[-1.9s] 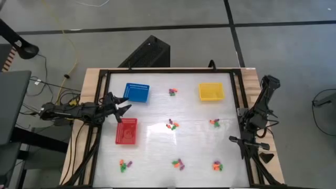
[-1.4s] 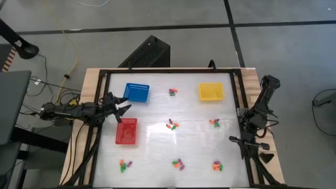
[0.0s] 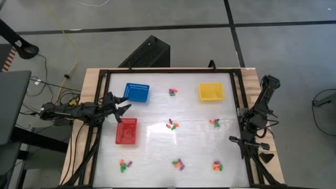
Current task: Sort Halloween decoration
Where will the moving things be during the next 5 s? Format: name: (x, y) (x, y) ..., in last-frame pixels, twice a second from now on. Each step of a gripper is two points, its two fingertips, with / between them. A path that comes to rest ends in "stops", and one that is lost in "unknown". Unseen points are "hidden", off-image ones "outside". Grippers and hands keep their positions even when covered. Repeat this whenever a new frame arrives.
robot's left gripper: (129, 98)/(131, 104) (126, 95)/(129, 100) (131, 102)/(132, 107) (142, 109)/(143, 117) (150, 114)/(150, 123) (150, 113)/(150, 122) stops
robot's right gripper: (246, 162)/(241, 160) (238, 159)/(234, 156) (229, 134)/(227, 129) (200, 122)/(199, 117) (177, 134)/(178, 129) (176, 127)/(177, 123) (176, 127)/(178, 123) (178, 124)/(178, 124) (195, 105)/(196, 105) (212, 92)/(213, 91) (211, 92)/(215, 89)

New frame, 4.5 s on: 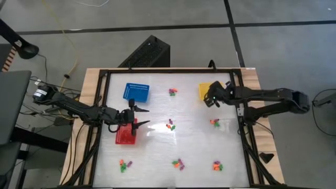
robot's left gripper: (149, 111)/(150, 120) (149, 111)/(150, 120) (146, 111)/(147, 120) (138, 109)/(138, 118) stops
robot's right gripper: (212, 92)/(213, 91) (211, 92)/(215, 89) (194, 111)/(197, 107) (180, 136)/(181, 131) (210, 133)/(212, 128) (217, 124)/(223, 119) (214, 125)/(220, 121) (215, 125)/(219, 122) (216, 126)/(218, 124) (212, 123)/(213, 121) (211, 125)/(215, 121)

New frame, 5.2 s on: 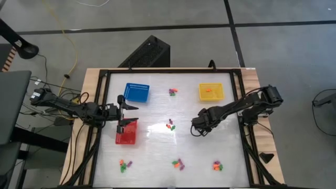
green Halloween decoration: hidden hidden hidden hidden hidden (131, 134) (128, 133) (125, 131) stops
robot's left gripper: (138, 109)/(138, 118) (138, 109)/(138, 118) (138, 109)/(138, 118) (138, 108)/(139, 117) (135, 98)/(138, 106) (130, 98)/(134, 105) stops
robot's right gripper: (209, 126)/(214, 122) (208, 128)/(212, 124) (208, 129)/(211, 125) (207, 126)/(207, 125) (155, 132)/(155, 131) (127, 135)/(127, 133) (129, 129)/(129, 125) (133, 129)/(134, 122) (175, 137)/(174, 130) (183, 162)/(181, 154) (215, 167)/(217, 159)

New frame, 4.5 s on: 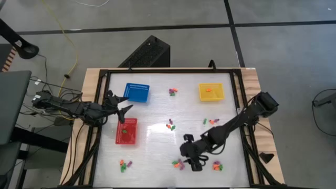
purple Halloween decoration: (217, 163) hidden hidden hidden hidden hidden (206, 162) hidden hidden hidden hidden
robot's right gripper: (184, 163)/(182, 155) (217, 167)/(219, 159) (221, 165)/(220, 158) (220, 165)/(219, 158) (218, 161)/(218, 161) (209, 160)/(209, 160) (194, 151)/(194, 150) (202, 156)/(205, 152) (199, 161)/(205, 156) stops

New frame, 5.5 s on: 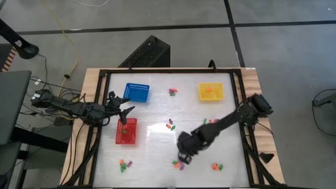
robot's left gripper: (131, 99)/(135, 106) (131, 99)/(135, 106) (131, 99)/(135, 106) (131, 99)/(135, 106) (131, 100)/(134, 107) (131, 98)/(135, 105) (139, 103)/(141, 111) (145, 113)/(146, 121) stops
robot's right gripper: (186, 151)/(186, 151) (145, 102)/(145, 102) (135, 90)/(136, 89) (139, 85)/(141, 82) (161, 106)/(162, 101) (180, 131)/(179, 126) (170, 134)/(168, 128) (173, 131)/(171, 126) (173, 130)/(171, 125) (172, 131)/(171, 126) (173, 128)/(172, 125)

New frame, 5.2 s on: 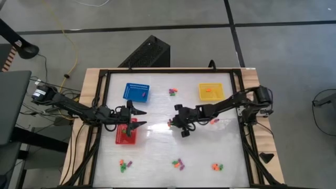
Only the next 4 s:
green Halloween decoration: (171, 124) (148, 129) (134, 128) (127, 126) stops
robot's left gripper: (146, 113)/(147, 121) (145, 107)/(146, 114) (134, 99)/(137, 106) (134, 101)/(137, 109) stops
robot's right gripper: (171, 125)/(170, 124) (147, 130)/(147, 129) (129, 130)/(129, 128) (135, 130)/(134, 122) (192, 128)/(192, 119) (212, 128)/(215, 120) (216, 126)/(217, 117) (216, 123)/(217, 114) (216, 123)/(218, 115)

